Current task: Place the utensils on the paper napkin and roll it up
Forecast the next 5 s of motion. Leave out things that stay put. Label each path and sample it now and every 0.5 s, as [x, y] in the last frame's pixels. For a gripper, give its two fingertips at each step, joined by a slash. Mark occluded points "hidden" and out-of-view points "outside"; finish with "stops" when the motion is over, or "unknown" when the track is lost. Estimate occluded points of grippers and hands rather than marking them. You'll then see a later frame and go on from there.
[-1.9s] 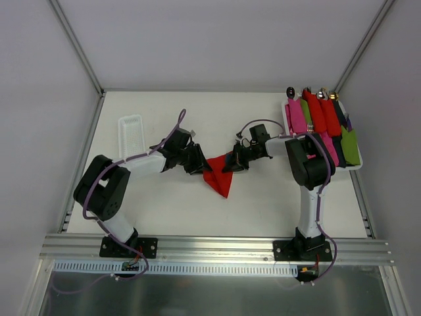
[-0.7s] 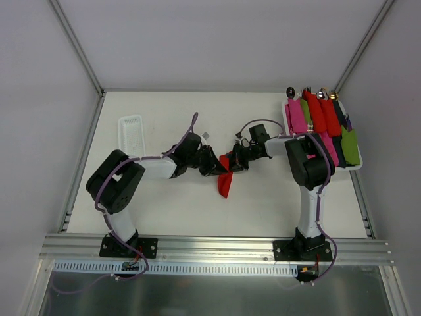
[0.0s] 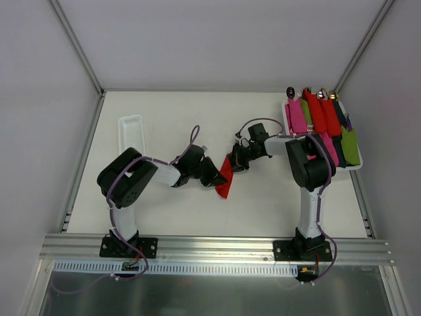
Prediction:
red paper napkin: [225, 176] [226, 176] [226, 176] [226, 175] [229, 175] [229, 176] [231, 177] [232, 177] stops
robot's left gripper: [227, 182]/[228, 181] [226, 182]/[227, 182] [226, 182]/[227, 182] [228, 178]/[229, 177] [237, 177]/[237, 177] [237, 186]/[237, 186] [236, 187]/[240, 183] [237, 188]/[241, 182] [237, 188]/[243, 181] [237, 188]/[242, 182] [237, 185]/[239, 184]
robot's right gripper: [223, 172]/[223, 172] [230, 167]/[230, 168] [230, 166]/[230, 166] [230, 169]/[230, 169] [230, 169]/[230, 169] [230, 169]/[230, 169] [233, 164]/[234, 164] [240, 139]/[240, 139] [227, 163]/[228, 164] [230, 175]/[230, 175] [230, 176]/[230, 176]

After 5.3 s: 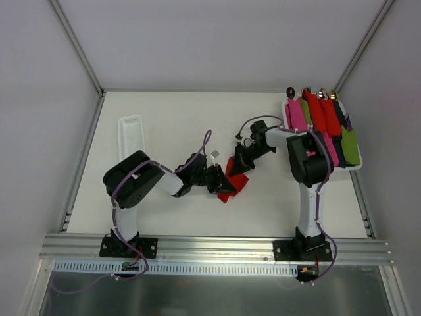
robot's left gripper: [236, 190]/[237, 190] [229, 199]/[230, 198] [237, 181]/[238, 181] [228, 192]/[229, 192] [228, 192]/[228, 192] [228, 192]/[228, 192] [228, 192]/[228, 191] [227, 191]/[228, 191] [227, 191]/[227, 191] [227, 191]/[227, 191] [224, 190]/[227, 186]
robot's right gripper: [229, 176]/[229, 176] [229, 177]/[229, 177] [229, 177]/[229, 177] [229, 177]/[229, 177] [237, 157]/[237, 157] [232, 176]/[233, 177] [238, 180]/[239, 180] [237, 172]/[243, 174] [233, 172]/[240, 174] [236, 173]/[236, 173] [231, 172]/[231, 172]

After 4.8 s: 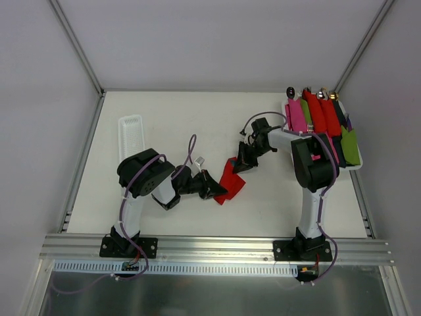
red paper napkin: [230, 181] [226, 180] [225, 176] [224, 176] [222, 180] [221, 183] [217, 177] [210, 159] [206, 147] [206, 149] [208, 150]
blue metallic spoon: [227, 178] [222, 176] [220, 172] [218, 171] [215, 176] [215, 177] [210, 173] [203, 156] [200, 146] [202, 147] [206, 148]
robot's left gripper: [226, 191]/[227, 191] [214, 180]/[220, 176] [204, 171]/[212, 172] [212, 169]/[217, 174] [213, 168]/[220, 173] [220, 172]/[221, 173] [220, 171]/[220, 171] [202, 146]/[202, 147] [197, 137]/[197, 137] [201, 141]/[201, 141] [204, 142]/[204, 142]
robot's right gripper: [233, 173]/[233, 173] [229, 169]/[229, 169] [227, 163]/[227, 163] [225, 161]/[225, 161] [221, 167]/[221, 167] [220, 169]/[220, 169] [220, 168]/[220, 168] [236, 138]/[237, 137] [211, 155]/[214, 151] [206, 159]/[215, 150] [204, 163]/[212, 153]

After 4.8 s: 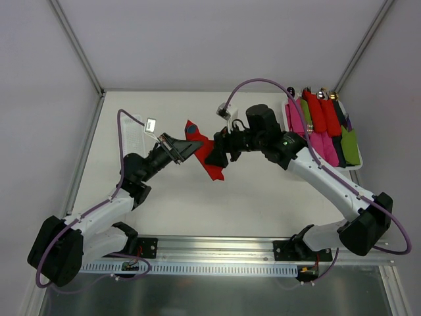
red paper napkin: [207, 150] [210, 150] [212, 151] [214, 153] [216, 152] [217, 148] [216, 144] stops
blue metallic spoon: [204, 148] [208, 149] [211, 149] [213, 151] [215, 150] [215, 146] [212, 142] stops
robot's left gripper: [202, 142]/[202, 142] [207, 143]/[207, 143] [212, 143]/[212, 143] [213, 143]/[213, 143] [214, 141]/[214, 141] [214, 138]/[214, 138] [210, 134]/[210, 134] stops
robot's right gripper: [205, 161]/[213, 152] [203, 165]/[209, 156] [207, 159]/[213, 153] [208, 163]/[212, 159] [214, 165]/[217, 162] [222, 163]/[225, 161] [230, 159]/[230, 158] [244, 135]/[250, 130] [224, 148]/[230, 139] [225, 145]/[234, 135] [228, 133]/[237, 122]

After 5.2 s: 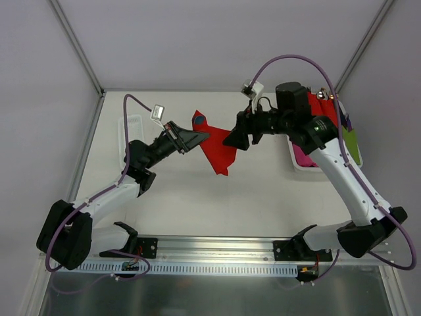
blue metallic spoon: [210, 142] [210, 142] [211, 142] [212, 142] [214, 143] [216, 143] [216, 143] [219, 143] stops
robot's left gripper: [209, 133]/[209, 133] [209, 132]/[209, 132] [210, 132]/[210, 132] [212, 133]/[212, 133] [214, 134]/[214, 134] [217, 134]/[217, 134] [217, 133]/[217, 133] [217, 134]/[216, 133] [208, 132]/[210, 136] [216, 141]/[218, 143] [218, 142]/[219, 142]
robot's right gripper: [223, 142]/[231, 132] [216, 150]/[223, 142] [212, 154]/[218, 147] [209, 154]/[213, 150] [208, 155]/[210, 153] [208, 154]/[210, 154] [209, 153]/[210, 153] [212, 154]/[212, 154] [217, 151]/[218, 151] [214, 156]/[214, 156] [216, 155]/[216, 154]

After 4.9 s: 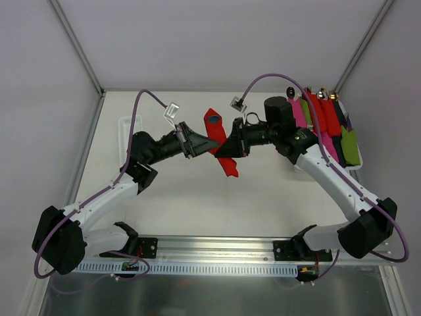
red paper napkin: [220, 143] [222, 148] [221, 147] [214, 137] [217, 138] [220, 139] [233, 138] [262, 137] [313, 129] [324, 132] [319, 140]
blue metallic spoon: [221, 142] [222, 147] [221, 146] [215, 136] [217, 137] [221, 138] [233, 136] [262, 135] [314, 127] [325, 130] [319, 138]
robot's left gripper: [218, 142]/[219, 142] [220, 147]/[220, 147] [218, 146]/[219, 146] [211, 135]/[211, 135] [214, 135]/[214, 136] [219, 139]/[219, 140] [221, 138]/[221, 139] [209, 132]/[217, 138] [206, 135]/[216, 141] [207, 136]/[218, 141] [207, 139]/[218, 144]
robot's right gripper: [215, 154]/[216, 154] [219, 162]/[219, 160] [223, 168]/[225, 165] [235, 180]/[239, 173] [231, 153]/[234, 147] [222, 152]/[224, 147] [220, 151]/[220, 151] [257, 147]/[257, 147] [316, 137]/[316, 137] [322, 137]/[322, 137] [315, 147]/[315, 147]

